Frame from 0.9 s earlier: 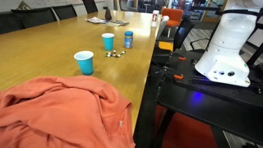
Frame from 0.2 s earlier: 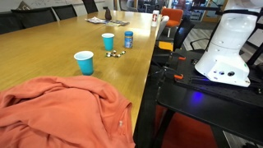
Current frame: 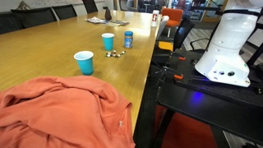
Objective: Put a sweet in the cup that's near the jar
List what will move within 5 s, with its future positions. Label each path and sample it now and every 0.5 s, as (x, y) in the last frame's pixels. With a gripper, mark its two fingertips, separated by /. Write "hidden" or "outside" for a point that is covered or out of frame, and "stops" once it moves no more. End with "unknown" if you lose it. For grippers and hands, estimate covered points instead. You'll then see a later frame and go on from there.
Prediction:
green and white wrapped sweet: (123, 53) (123, 53) (123, 53) (123, 53) (123, 53) (123, 53) (123, 53) (122, 51) (115, 37) (109, 24) (108, 21)
gripper: outside (138, 14)/(129, 16) (140, 20)/(131, 24) (136, 29)/(127, 31) (131, 43)/(122, 44) (128, 47)/(118, 49) (125, 51)/(118, 52) (123, 52)/(120, 52) (119, 46)/(118, 46) (108, 19)/(107, 18) (108, 20)/(107, 19)

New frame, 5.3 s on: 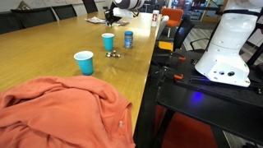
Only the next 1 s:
gripper: (110, 24)/(108, 24) (113, 26)/(106, 25) (114, 23)/(103, 21)

